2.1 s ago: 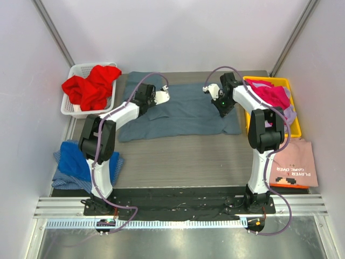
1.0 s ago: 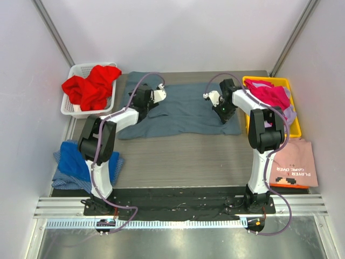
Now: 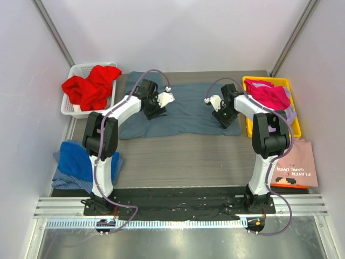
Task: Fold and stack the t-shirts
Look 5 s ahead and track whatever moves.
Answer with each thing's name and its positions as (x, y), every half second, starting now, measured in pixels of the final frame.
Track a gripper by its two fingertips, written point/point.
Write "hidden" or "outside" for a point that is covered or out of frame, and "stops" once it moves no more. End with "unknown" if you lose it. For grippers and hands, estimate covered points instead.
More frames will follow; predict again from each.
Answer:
robot's left gripper: (150, 108)/(154, 117) (150, 112)/(153, 118) (151, 114)/(152, 116) (152, 116)/(152, 116) (153, 109)/(153, 109) (159, 102)/(159, 102) (166, 95)/(166, 96) (155, 92)/(162, 105) (138, 96)/(149, 111) (127, 110)/(137, 124) (125, 113)/(135, 126)
robot's right gripper: (224, 128)/(227, 125) (224, 128)/(227, 125) (225, 128)/(227, 125) (225, 128)/(227, 126) (226, 128)/(227, 126) (226, 128)/(228, 126) (226, 129)/(228, 128) (226, 131)/(229, 127) (225, 131)/(235, 121) (227, 138)/(237, 128) (226, 140)/(236, 130)

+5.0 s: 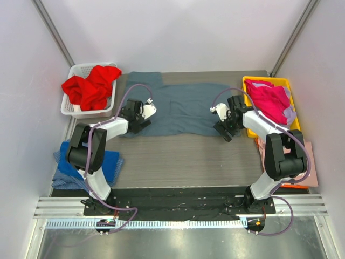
slate blue-grey t-shirt: (176, 108) (177, 108) (176, 108) (176, 108) (176, 108) (176, 108) (176, 108) (176, 109) (176, 115) (176, 120) (176, 120)
robot's left gripper: (125, 113)/(135, 126) (121, 108)/(131, 121) (119, 114)/(130, 128) (116, 116)/(127, 130) (114, 118)/(124, 132) (114, 117)/(124, 131) (114, 117)/(124, 131) (113, 121)/(123, 135) (112, 125)/(122, 140) (111, 134)/(121, 149) (110, 117)/(122, 132)
robot's right gripper: (226, 140)/(236, 130) (230, 138)/(240, 128) (227, 133)/(237, 123) (225, 136)/(235, 126) (225, 134)/(235, 124) (226, 134)/(236, 124) (225, 133)/(235, 123) (226, 134)/(235, 124) (232, 141)/(241, 130) (237, 150)/(246, 139) (237, 138)/(247, 126)

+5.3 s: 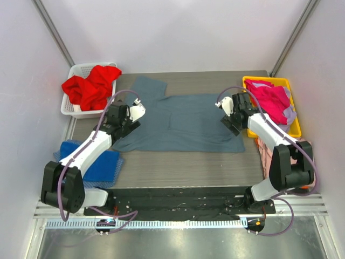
robot's left gripper: (111, 112)/(123, 127) (112, 115)/(125, 129) (113, 116)/(125, 130) (113, 116)/(125, 130) (113, 117)/(125, 131) (113, 118)/(125, 132) (113, 119)/(125, 133) (114, 119)/(126, 132) (120, 124)/(133, 136) stops
robot's right gripper: (237, 131)/(247, 121) (233, 132)/(242, 124) (233, 135)/(240, 128) (232, 138)/(238, 131) (231, 140)/(236, 133) (231, 137)/(236, 130) (230, 138)/(235, 131) (234, 135)/(241, 128) (230, 135)/(239, 128) (228, 140)/(236, 133) (227, 142)/(235, 134)

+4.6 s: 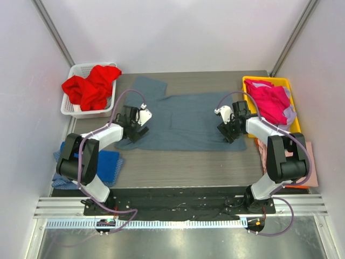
slate blue-grey t-shirt: (177, 119) (177, 120) (178, 126) (179, 131) (179, 135) stops
folded bright blue t-shirt: (87, 163) (87, 163) (87, 163) (87, 163) (87, 163) (87, 163) (87, 163) (86, 163) (82, 163) (77, 159) (76, 152)
folded blue checkered shirt: (86, 168) (86, 168) (86, 168) (86, 168) (86, 168) (86, 168) (86, 168) (86, 168) (82, 167) (77, 163) (76, 156)
robot's left gripper: (122, 124)/(134, 137) (122, 125)/(134, 138) (123, 134)/(134, 148) (123, 140)/(134, 154) (121, 144)/(132, 159) (116, 131)/(130, 145) (94, 147)/(110, 160) (89, 162)/(105, 173) (82, 167)/(97, 176) (79, 164)/(89, 176) (80, 159)/(82, 175)
robot's right gripper: (227, 140)/(236, 133) (227, 142)/(235, 134) (230, 150)/(237, 141) (231, 154)/(238, 146) (231, 159)/(239, 150) stops

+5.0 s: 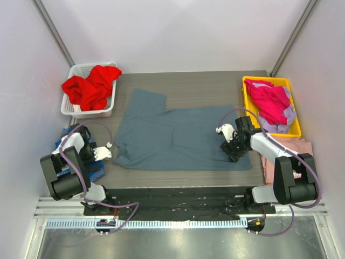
folded bright blue t-shirt: (76, 153) (77, 145) (77, 140) stops
folded blue checkered shirt: (75, 157) (76, 150) (77, 145) stops
robot's left gripper: (80, 159)/(82, 175) (74, 146)/(76, 162) (77, 132)/(84, 149) (90, 123)/(102, 136) (121, 111)/(134, 120) (128, 100)/(142, 108) (131, 100)/(144, 109) (129, 96)/(141, 106) (127, 94)/(139, 104) (129, 94)/(141, 105) (131, 90)/(144, 100)
robot's right gripper: (232, 160)/(240, 152) (232, 160)/(240, 152) (232, 160)/(240, 152) (232, 153)/(241, 146) (231, 119)/(243, 112) (227, 116)/(238, 110) (224, 115)/(235, 109) (225, 113)/(235, 107) (229, 112)/(238, 105) (227, 111)/(237, 105) (224, 104)/(234, 101)

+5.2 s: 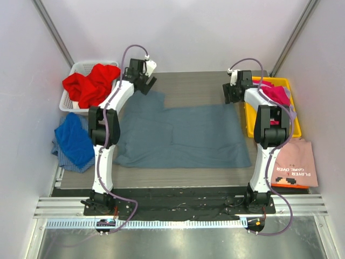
robot's left gripper: (132, 80)/(146, 90) (132, 85)/(146, 94) (132, 87)/(145, 96) (134, 88)/(148, 95) (136, 91)/(148, 97) (141, 98)/(150, 102) (145, 100)/(146, 101) (143, 102)/(144, 103) (144, 103)/(144, 103) (144, 104)/(145, 104) (138, 104)/(139, 105)
robot's right gripper: (225, 102)/(235, 99) (224, 103)/(234, 102) (223, 106)/(233, 104) (224, 107)/(233, 105) (223, 108)/(232, 105) (223, 109)/(232, 106) (223, 109)/(232, 106) (224, 108)/(232, 106) (228, 107)/(228, 107) (229, 110)/(229, 110) (233, 112)/(233, 112)

